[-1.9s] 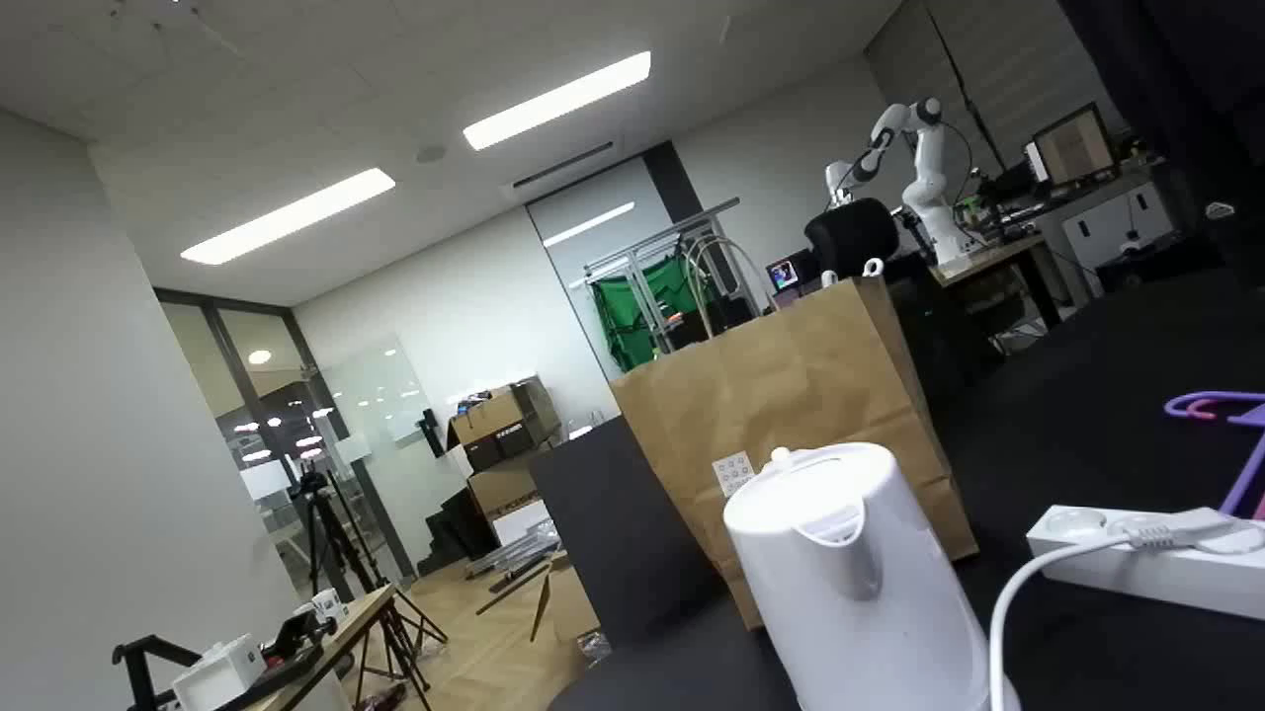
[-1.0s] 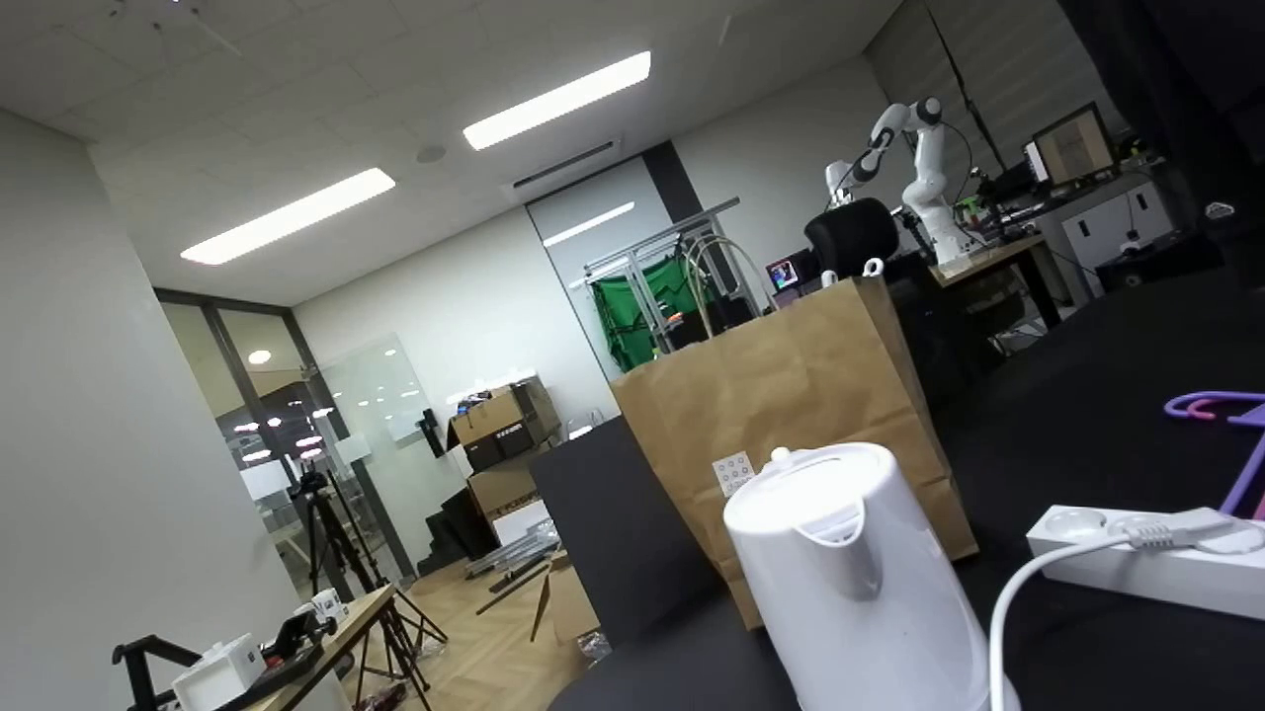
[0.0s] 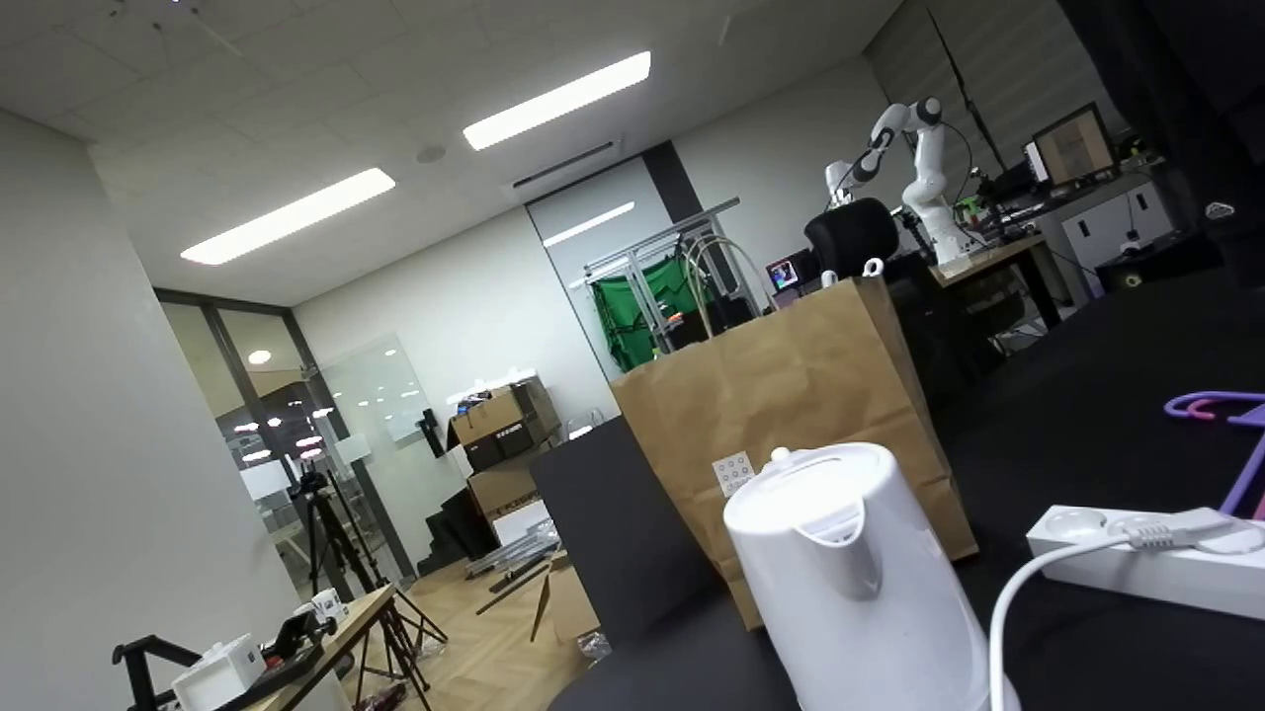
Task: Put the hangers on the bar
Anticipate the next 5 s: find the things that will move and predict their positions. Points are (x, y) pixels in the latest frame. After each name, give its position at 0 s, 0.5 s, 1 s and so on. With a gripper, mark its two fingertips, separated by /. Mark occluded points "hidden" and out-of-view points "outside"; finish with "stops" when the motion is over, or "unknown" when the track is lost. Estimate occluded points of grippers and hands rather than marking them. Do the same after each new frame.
black robot gripper: outside outside outside outside outside outside (1208, 194)/(1263, 175) (1208, 264)/(1263, 244) (1220, 272)/(1263, 252) outside outside

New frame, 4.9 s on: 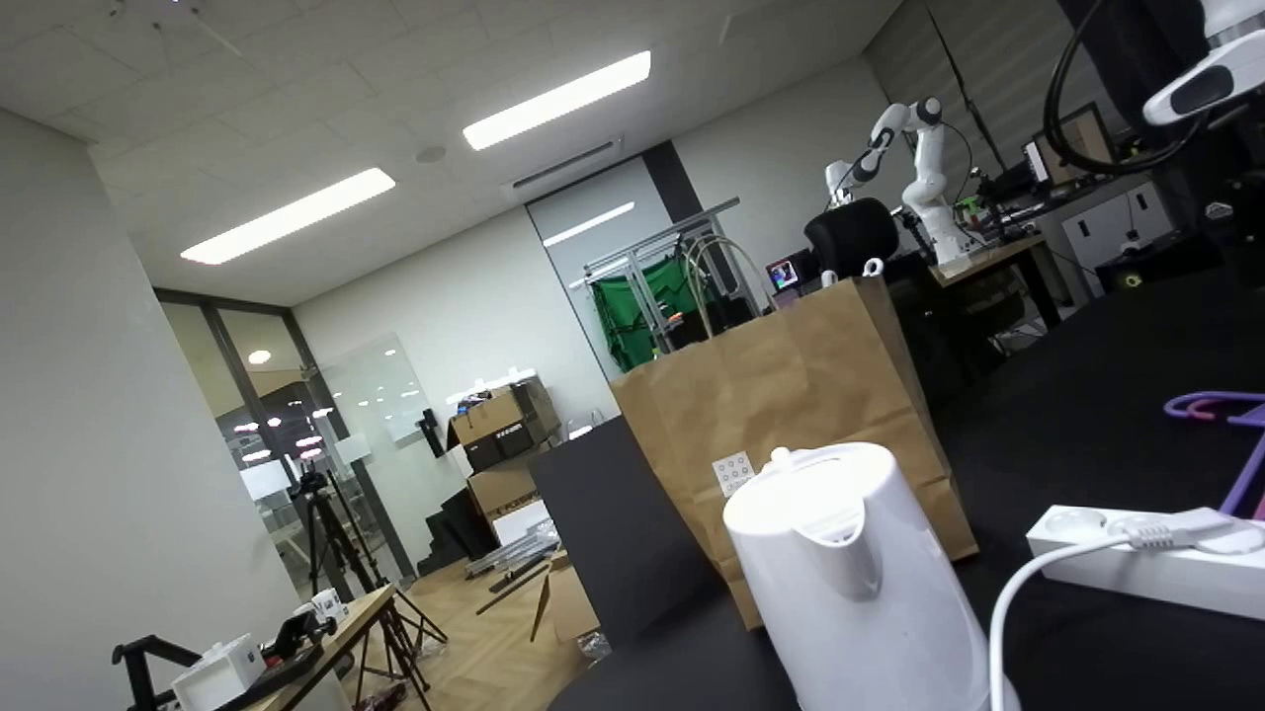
purple hanger: (1253, 438) (1253, 438) (1253, 438) (1253, 438) (1252, 438) (1250, 438) (1246, 438) (1243, 438) (1245, 436) (1214, 384) (1145, 308)
pink hanger: (1261, 462) (1261, 462) (1261, 462) (1261, 462) (1260, 461) (1259, 461) (1256, 458) (1253, 456) (1255, 452) (1223, 396) (1153, 318)
black robot gripper: outside outside outside outside outside outside outside outside outside (1251, 332)/(1263, 330) (1209, 301)/(1226, 300)

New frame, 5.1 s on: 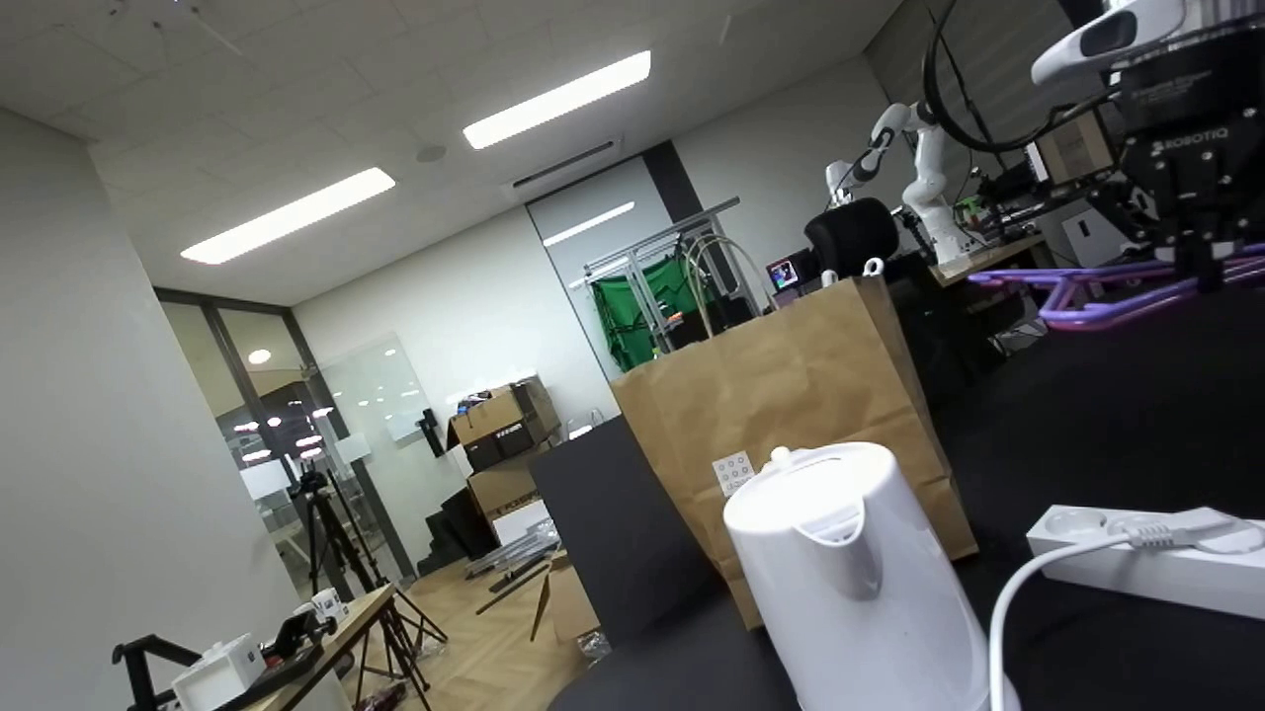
purple hanger: (1123, 286) (1091, 261) (1097, 263) (974, 161) (851, 59) (863, 22) (897, 28) (920, 35) (917, 36) stops
pink hanger: (1131, 296) (1097, 273) (1103, 273) (977, 169) (851, 65) (860, 26) (895, 32) (918, 39) (915, 40) stops
black robot gripper: (1192, 288)/(1212, 288) (1151, 267)/(1170, 265) (1154, 269)/(1174, 267) (1014, 157)/(1030, 153) (873, 45)/(887, 39) outside outside outside outside outside outside

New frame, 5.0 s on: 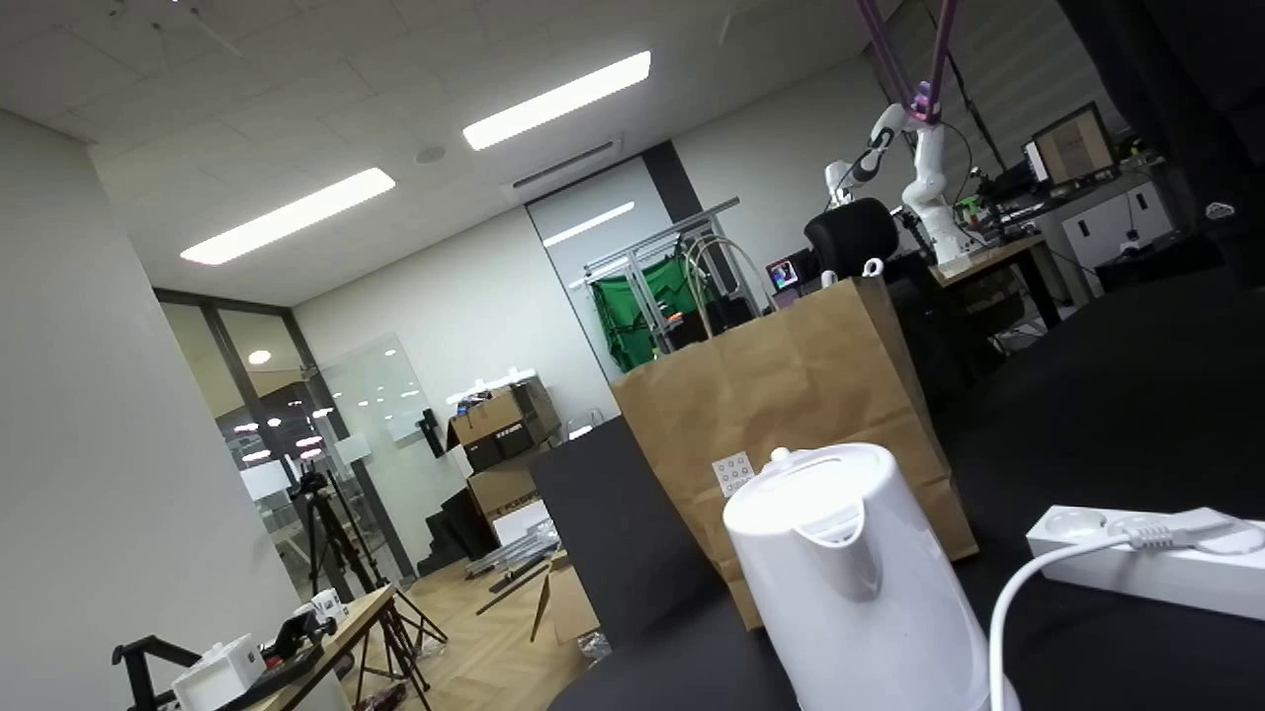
purple hanger: (907, 36) (893, 27) (879, 19) (865, 11) (850, 6) hidden hidden (785, 0) (783, 1) hidden hidden
pink hanger: (905, 40) (890, 31) (874, 22) (859, 13) (844, 8) hidden (789, 2) (772, 2) (762, 3) hidden hidden

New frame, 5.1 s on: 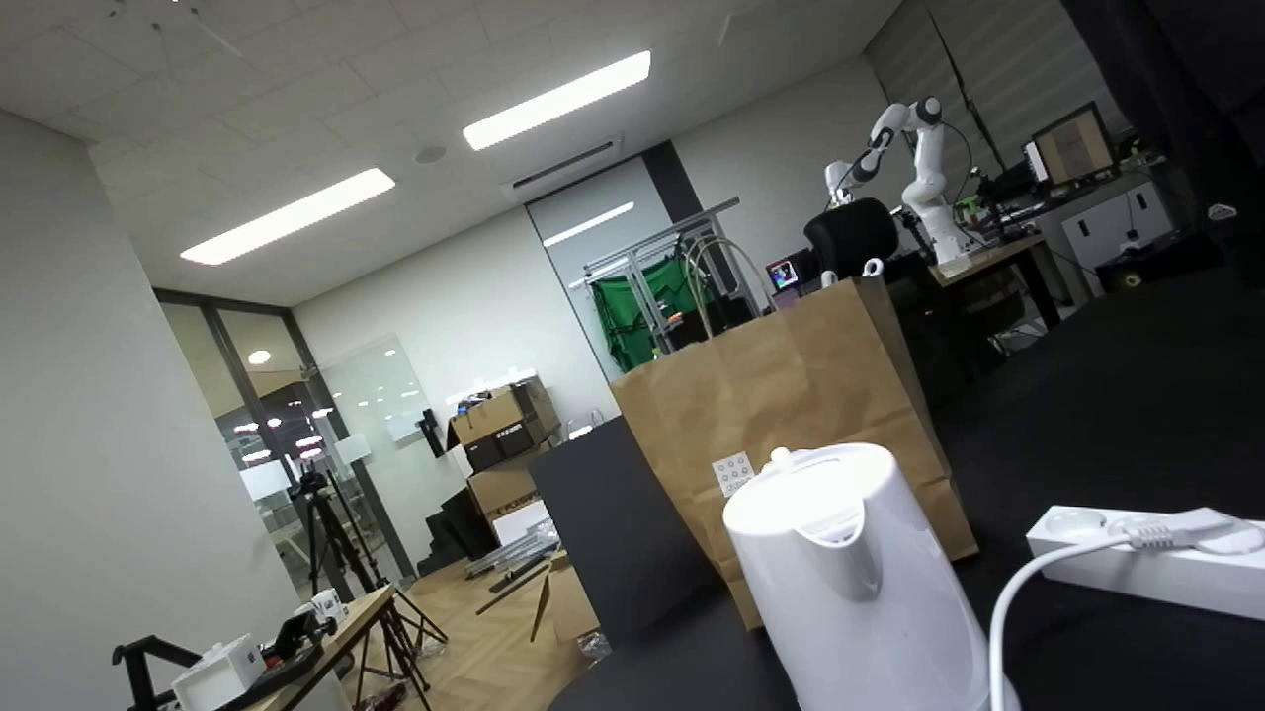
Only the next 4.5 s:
purple hanger: hidden (779, 4) (775, 11) (754, 15) (723, 17) (692, 19) (688, 20) (698, 20) (707, 20) (729, 18)
pink hanger: hidden (769, 4) (760, 11) (741, 16) (718, 19) (695, 23) (692, 23) (698, 23) (704, 22) (708, 22)

